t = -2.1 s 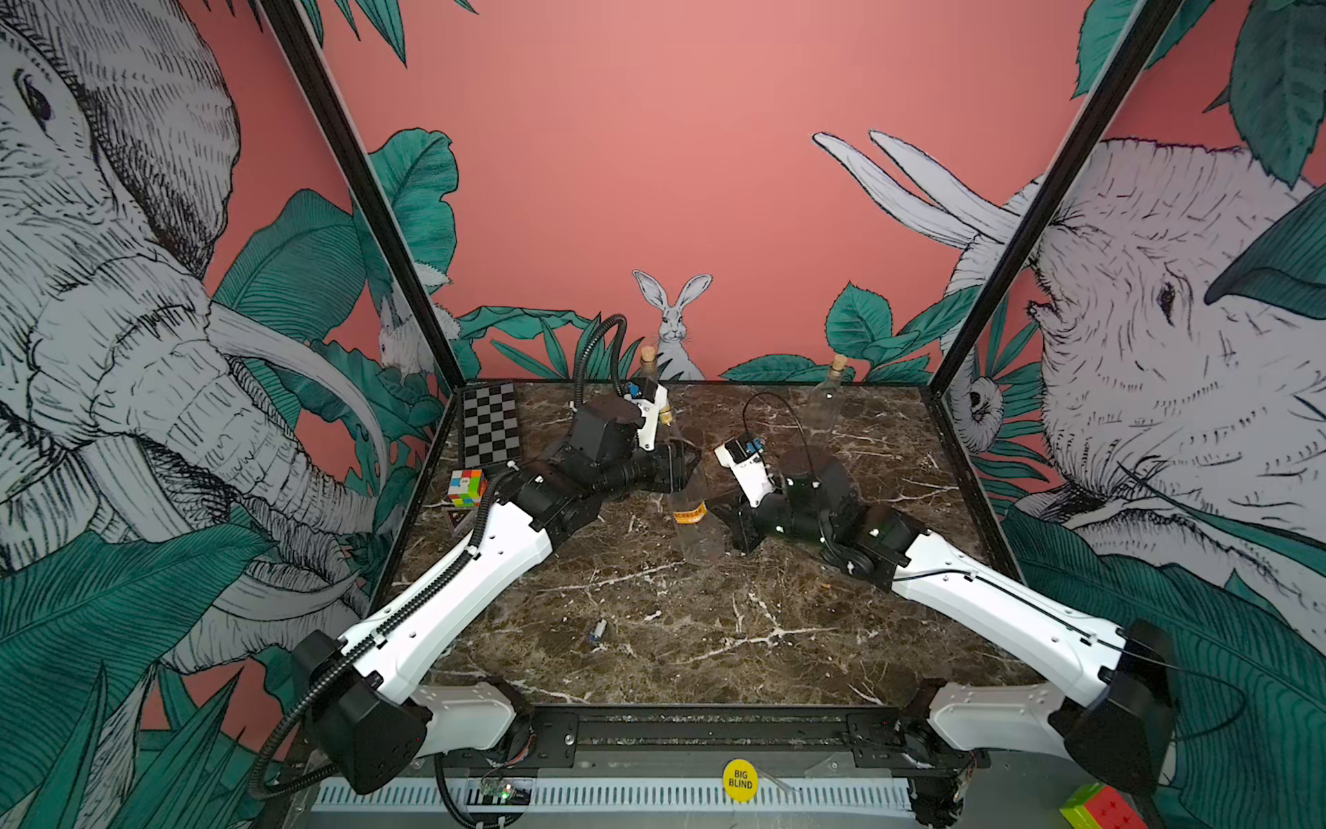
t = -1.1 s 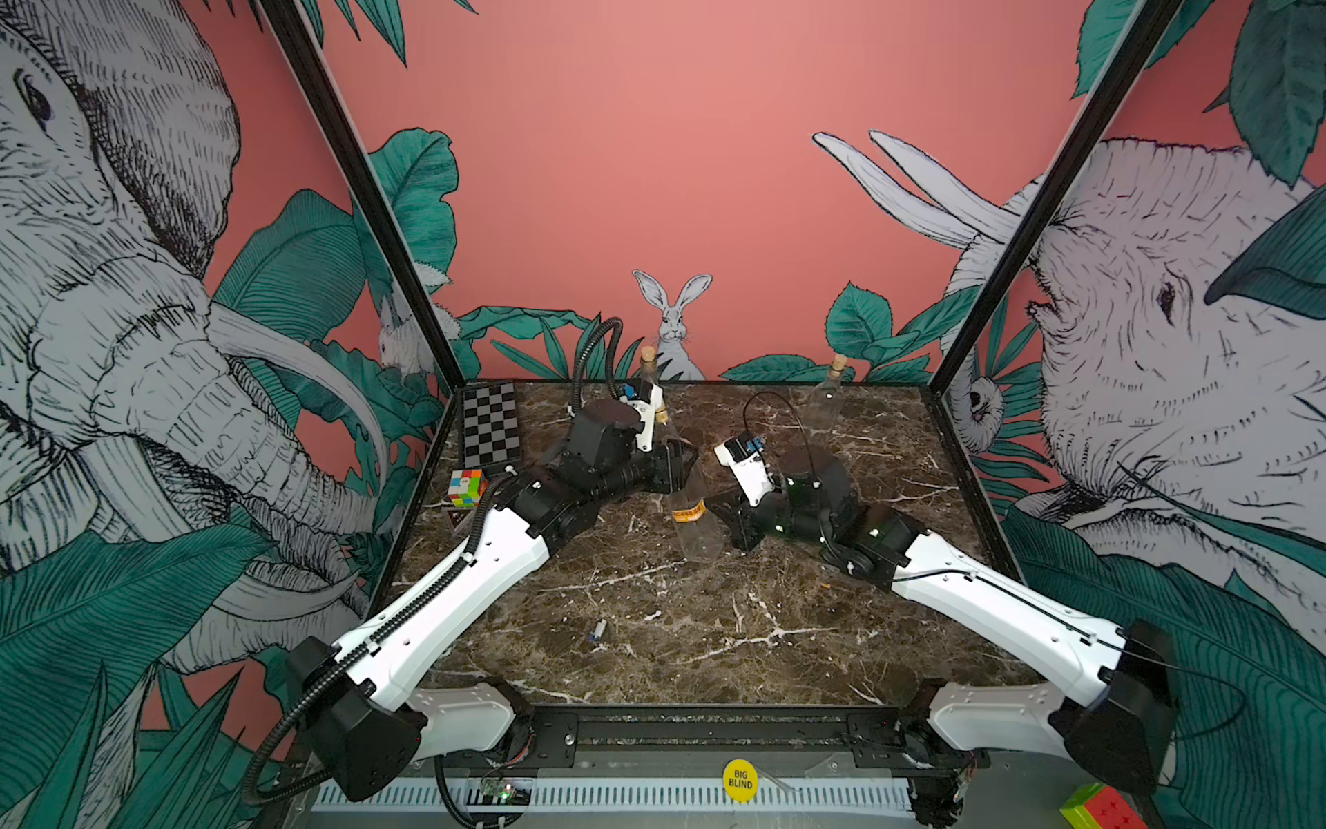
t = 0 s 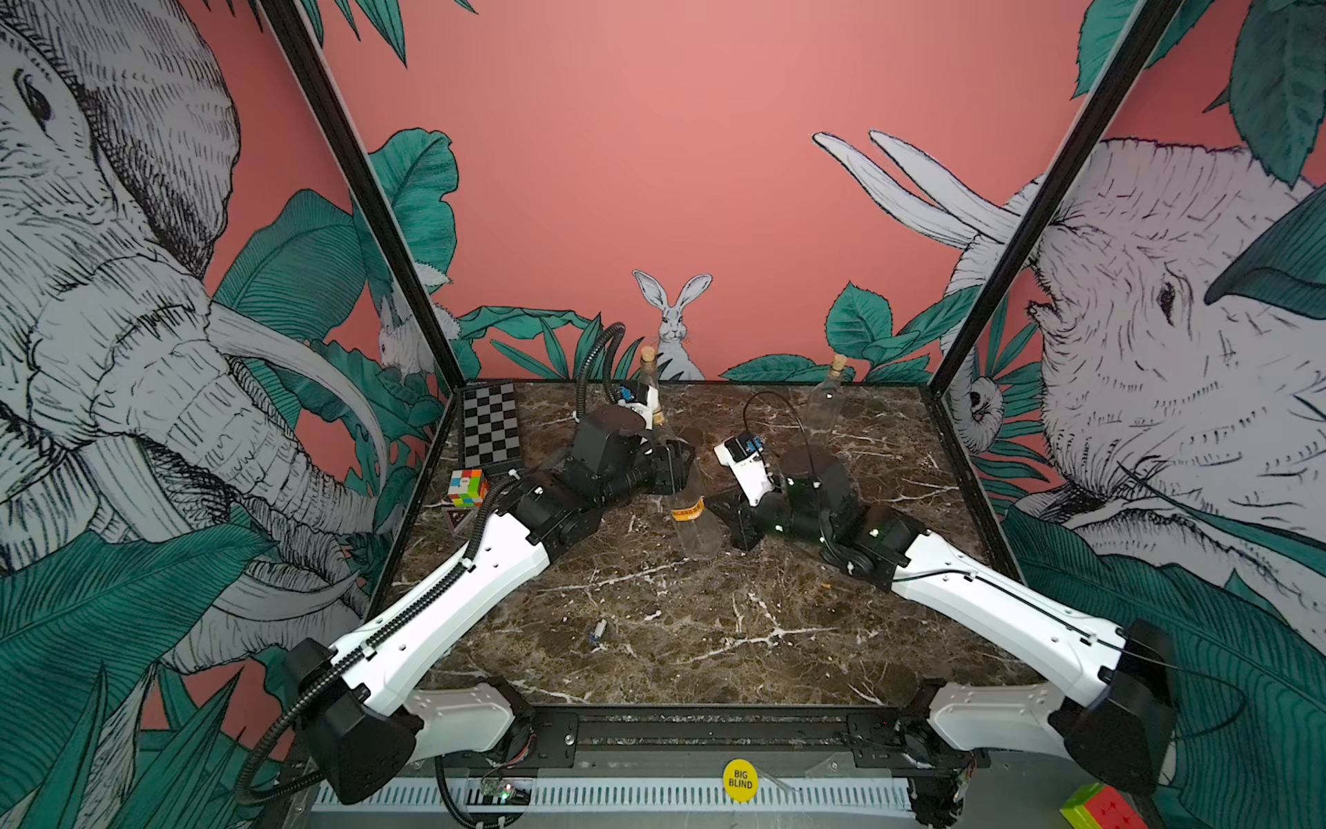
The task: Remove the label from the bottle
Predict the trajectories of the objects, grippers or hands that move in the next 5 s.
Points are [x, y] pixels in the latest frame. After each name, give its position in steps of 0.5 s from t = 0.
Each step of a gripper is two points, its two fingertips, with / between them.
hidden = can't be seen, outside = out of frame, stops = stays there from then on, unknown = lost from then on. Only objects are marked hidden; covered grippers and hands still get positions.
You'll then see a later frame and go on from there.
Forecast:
robot's right gripper: [704, 503]/[704, 503] [703, 502]/[703, 502] [703, 503]/[709, 498] [704, 529]/[726, 489] [695, 532]/[713, 499] [692, 532]/[706, 506] [693, 529]/[711, 501] [693, 528]/[707, 506] [689, 515]/[702, 497] stops

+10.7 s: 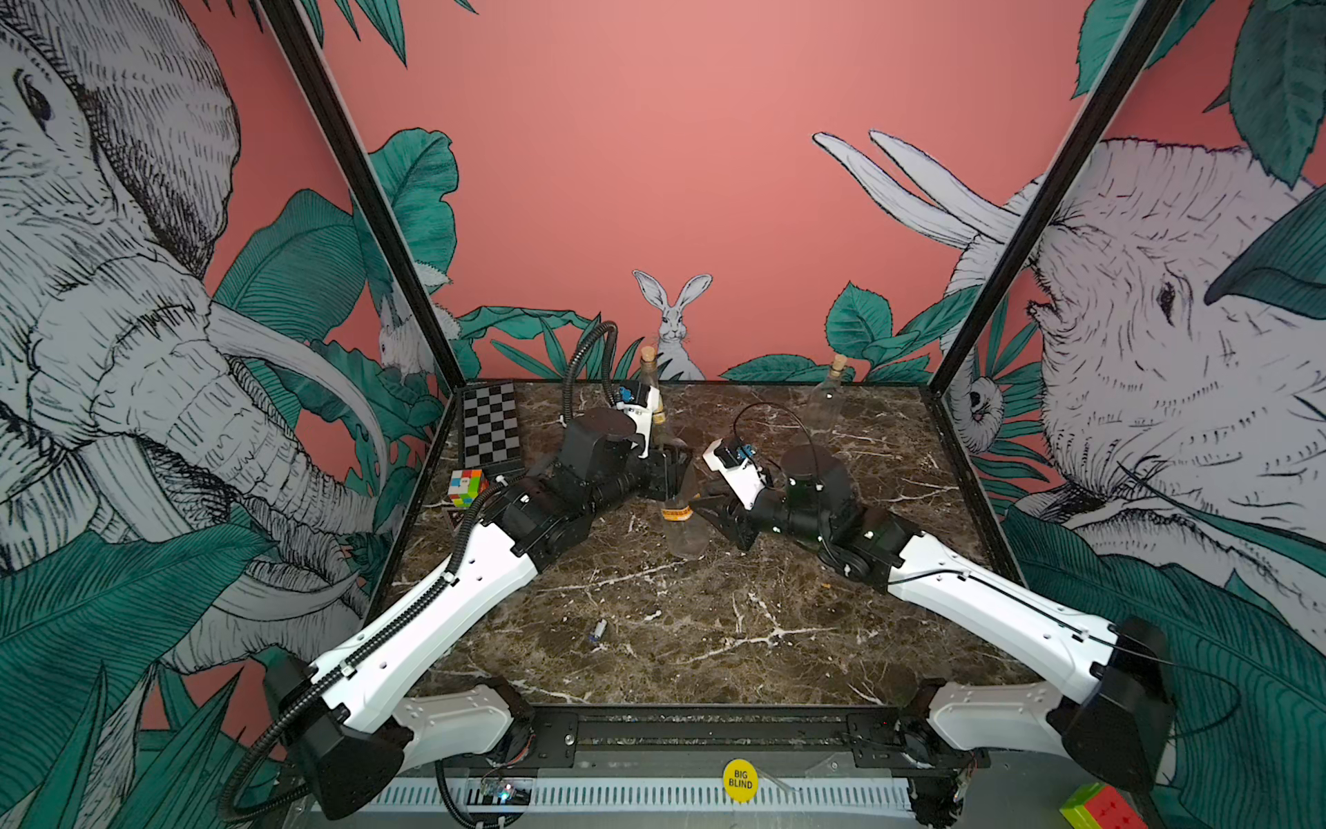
robot's right gripper: [689, 505]/[699, 492] [688, 506]/[694, 496] [689, 502]/[695, 494] [690, 502]/[695, 495] [692, 503]/[697, 496] [694, 500]/[695, 499] [708, 502]/[708, 502] [716, 503]/[716, 503] [718, 517]/[725, 506] [712, 520]/[731, 488] [709, 509]/[721, 488]

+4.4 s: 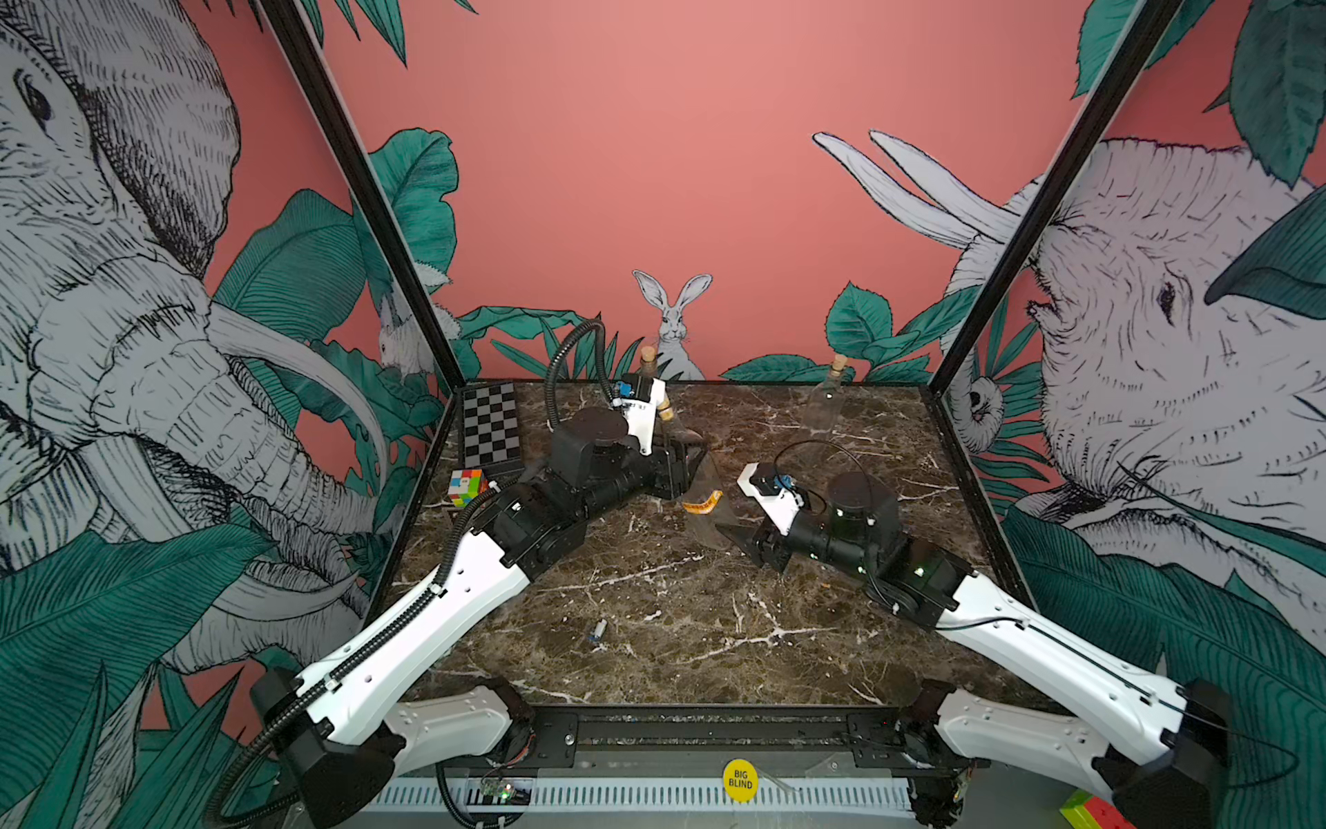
robot's right gripper: [717, 524]/[737, 492] [709, 510]/[722, 488] stops

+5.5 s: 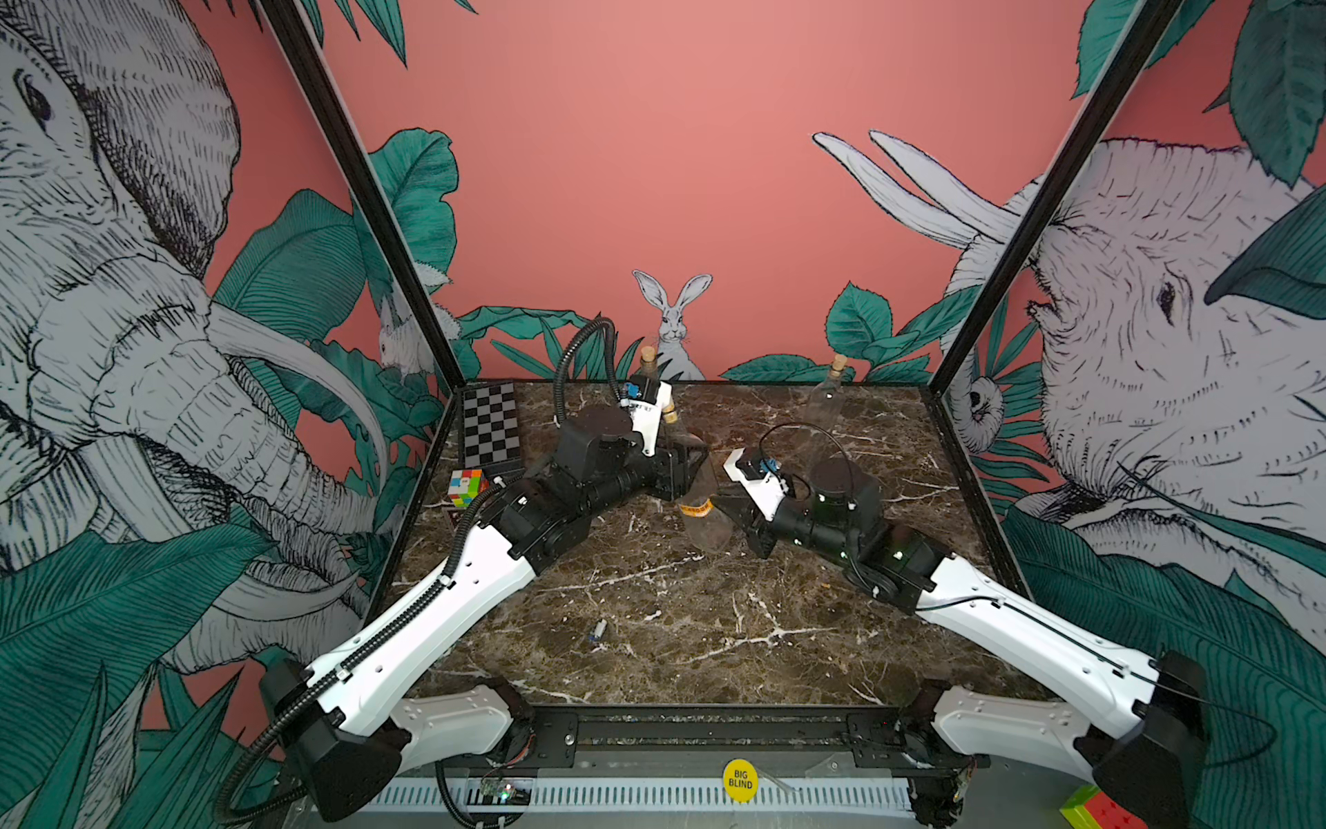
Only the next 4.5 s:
robot's left gripper: [681, 444]/[709, 451] [679, 444]/[708, 449] [672, 446]/[701, 445] [669, 443]/[698, 441] [667, 443]/[697, 440] [665, 441]/[695, 439] [662, 439]/[692, 436] [658, 437]/[689, 434] [687, 439]/[715, 450] [692, 465]/[713, 480]
robot's right gripper: [713, 498]/[715, 494] [713, 496]/[713, 496] [710, 496]/[710, 496] [710, 494]/[710, 494] [710, 494]/[710, 494] [710, 494]/[710, 494] [709, 495]/[709, 495] [711, 495]/[712, 494] [747, 539]/[760, 510] [738, 556]/[744, 533]

